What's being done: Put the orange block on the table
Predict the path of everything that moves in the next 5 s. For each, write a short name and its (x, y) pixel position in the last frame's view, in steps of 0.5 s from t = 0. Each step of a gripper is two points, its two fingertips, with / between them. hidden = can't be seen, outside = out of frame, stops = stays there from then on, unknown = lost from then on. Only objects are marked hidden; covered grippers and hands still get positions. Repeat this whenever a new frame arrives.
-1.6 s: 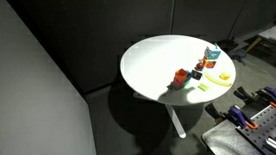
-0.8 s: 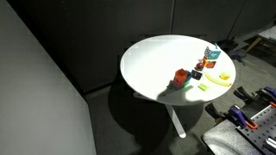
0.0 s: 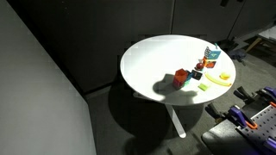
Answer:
gripper: (241, 2)/(225, 6) (232, 12)/(217, 15) (232, 12)/(217, 16) (230, 14)/(216, 18) (218, 25)/(205, 30) (206, 34)/(194, 39) (201, 44)/(190, 50) (197, 52)/(187, 59) (193, 56)/(183, 63) stops

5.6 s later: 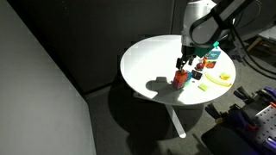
orange block: (181, 75) (181, 75) (181, 75) (181, 75) (181, 76) (180, 74) (181, 71) (186, 69) (192, 68) (197, 69) (202, 69)
gripper: (190, 65)/(181, 72) (187, 67)/(178, 74) (186, 68)/(177, 76) (187, 70)/(178, 77) (185, 73)/(179, 78) (184, 72)/(179, 76) (184, 69)/(179, 73) (189, 65)/(183, 69) (196, 65)/(190, 68) (203, 67)/(197, 71) (208, 66)/(201, 69)

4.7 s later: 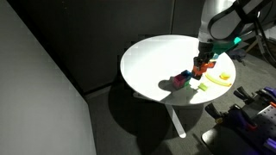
orange block: (200, 69) (205, 69) (209, 70) (211, 72) (212, 75) (213, 77) (212, 78) (211, 79) (210, 79) stops
gripper: (205, 66)/(199, 70) (210, 66)/(204, 69) (215, 69)/(208, 73) (217, 73)/(211, 77) (218, 75)/(212, 79) (218, 76)/(212, 80) (217, 77)/(212, 80) (216, 77)/(210, 81) (215, 78)/(209, 81) stops

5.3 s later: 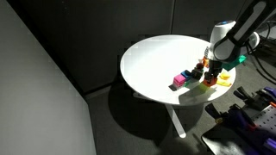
gripper: (215, 80)/(209, 83) (217, 77)/(207, 83) (213, 76)/(204, 82) (209, 74)/(200, 80) (206, 72)/(198, 78) (205, 68)/(196, 74) (204, 64)/(194, 70) (206, 61)/(195, 67) (207, 58)/(195, 65) (209, 54)/(197, 61) (207, 49)/(195, 55)

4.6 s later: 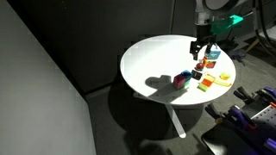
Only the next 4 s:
gripper: (208, 53)/(197, 60) (207, 48)/(195, 55) (206, 44)/(194, 50) (206, 42)/(194, 49) (207, 41)/(195, 48) (211, 40)/(198, 47) (213, 39)/(200, 46) stops

